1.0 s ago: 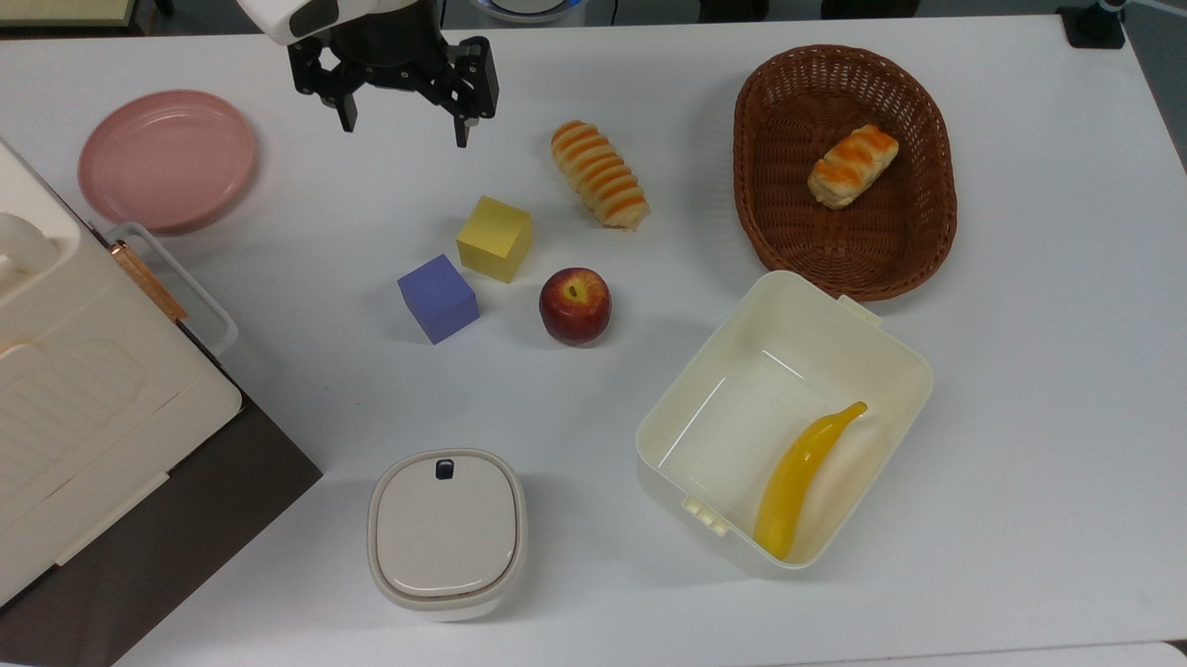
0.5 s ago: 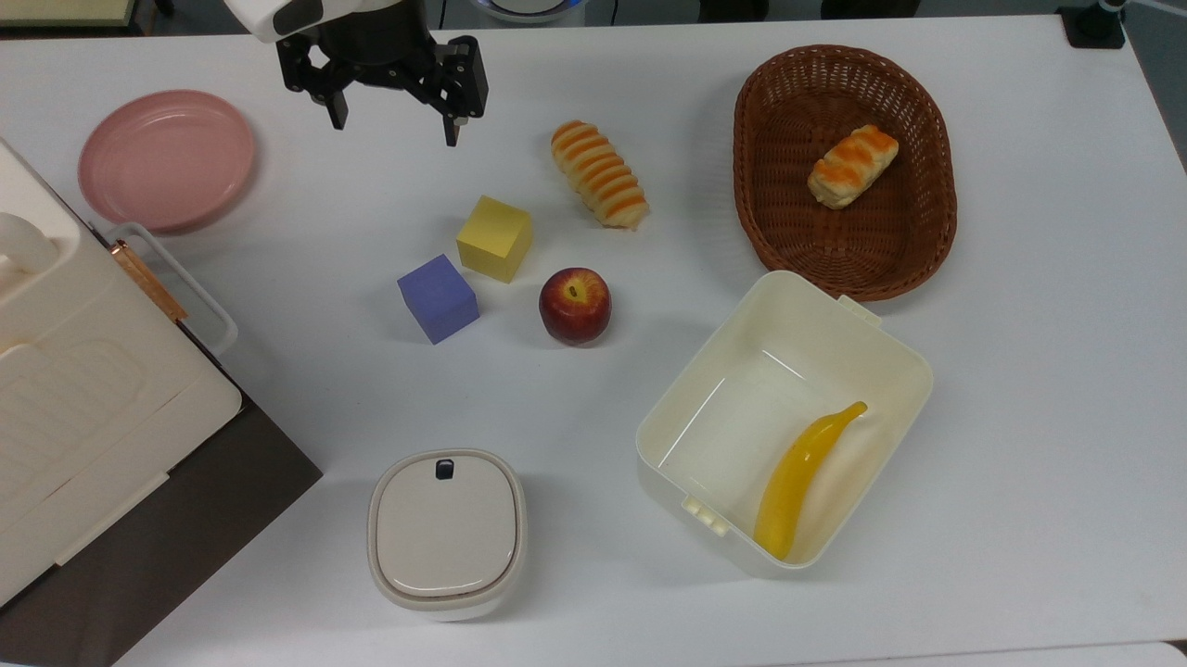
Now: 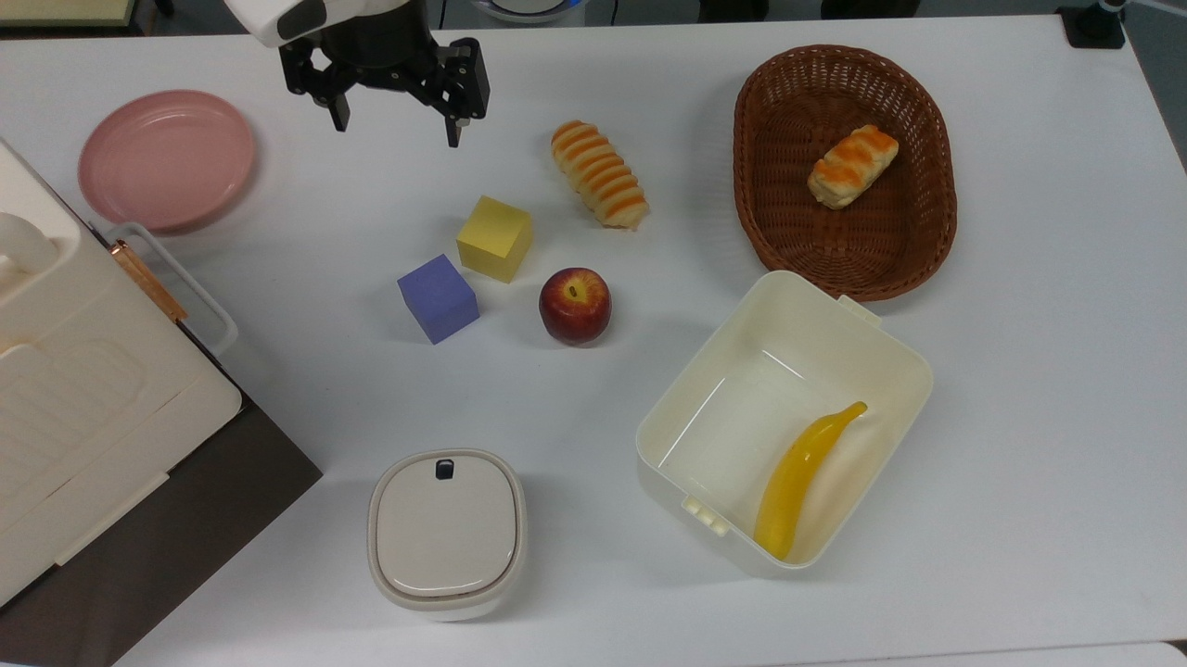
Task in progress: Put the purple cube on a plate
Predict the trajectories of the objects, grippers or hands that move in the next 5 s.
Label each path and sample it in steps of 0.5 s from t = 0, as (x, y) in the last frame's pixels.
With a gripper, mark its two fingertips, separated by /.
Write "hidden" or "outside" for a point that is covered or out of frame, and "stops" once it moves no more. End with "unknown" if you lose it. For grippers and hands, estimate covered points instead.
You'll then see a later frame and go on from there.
purple cube: (438, 298) (438, 298) (438, 298) (438, 298) (438, 298) (438, 298) (434, 298) (396, 292) (225, 218) (138, 152) (132, 154)
gripper: (347, 122)/(448, 136) (353, 134)/(453, 142) (352, 137)/(451, 146) (358, 169)/(452, 177) (374, 211)/(461, 213) (385, 264)/(463, 239) (402, 316)/(470, 294) (372, 306)/(423, 296) (195, 230)/(250, 225) (117, 157)/(174, 148) (106, 156)/(187, 143)

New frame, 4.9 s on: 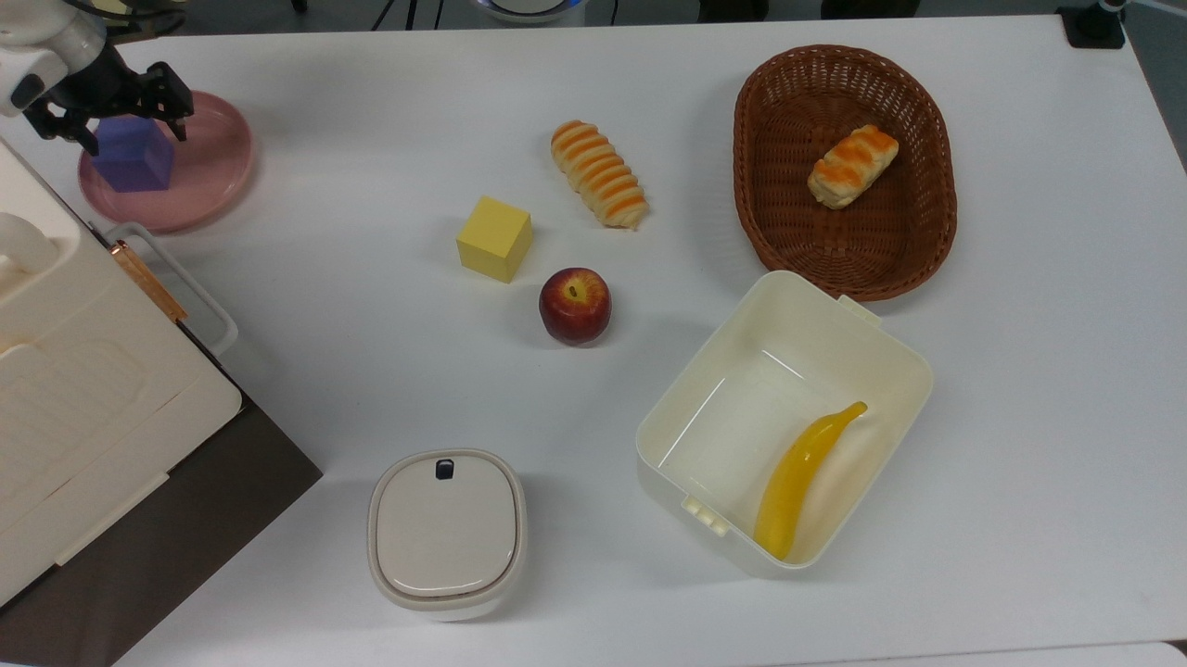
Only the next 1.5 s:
gripper: (101, 152)/(181, 139) (175, 179)/(265, 171) (342, 151)/(439, 154) (422, 70)/(524, 78)

